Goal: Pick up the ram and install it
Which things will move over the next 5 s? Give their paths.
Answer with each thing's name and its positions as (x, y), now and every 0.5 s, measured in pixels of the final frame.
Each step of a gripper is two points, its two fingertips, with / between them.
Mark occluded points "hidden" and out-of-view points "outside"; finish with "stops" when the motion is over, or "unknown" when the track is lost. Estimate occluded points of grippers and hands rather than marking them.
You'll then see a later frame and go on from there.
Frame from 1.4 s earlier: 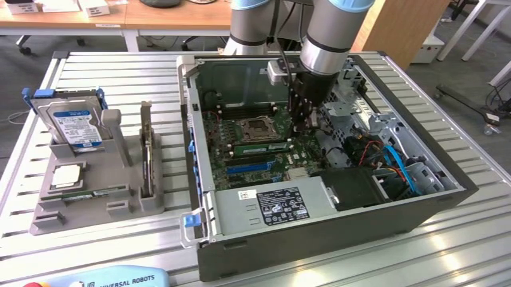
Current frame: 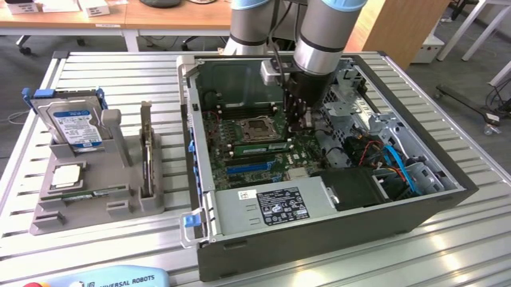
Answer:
gripper: (288, 136)/(288, 136) (285, 136)/(285, 136) (281, 137)/(281, 137) (277, 137)/(277, 137) (273, 137)/(273, 138) (269, 138)/(269, 138) (266, 138)/(266, 138) (262, 138)/(262, 139) (259, 139)/(259, 139) (256, 139)/(256, 139) (253, 139)/(253, 139)

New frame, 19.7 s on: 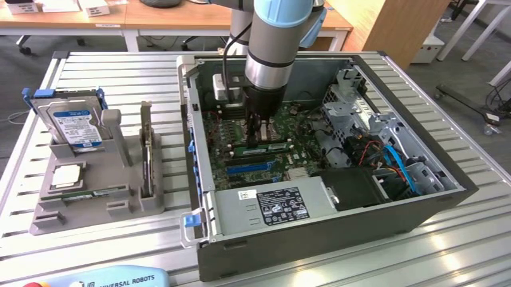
gripper: (251, 147)/(251, 147) (251, 147)/(251, 147) (251, 147)/(251, 147) (251, 147)/(251, 148) (251, 147)/(251, 147) (251, 144)/(251, 144) (252, 141)/(252, 141) (252, 139)/(252, 139) stops

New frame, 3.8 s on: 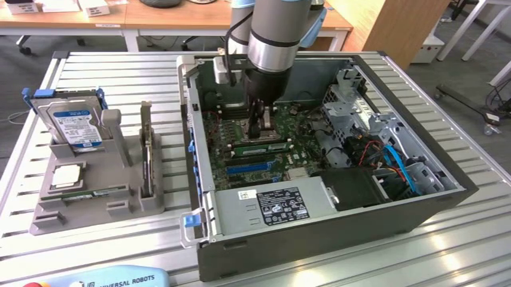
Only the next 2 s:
gripper: (253, 137)/(253, 137) (253, 136)/(253, 136) (254, 136)/(254, 136) (259, 135)/(259, 135) (264, 135)/(264, 135)

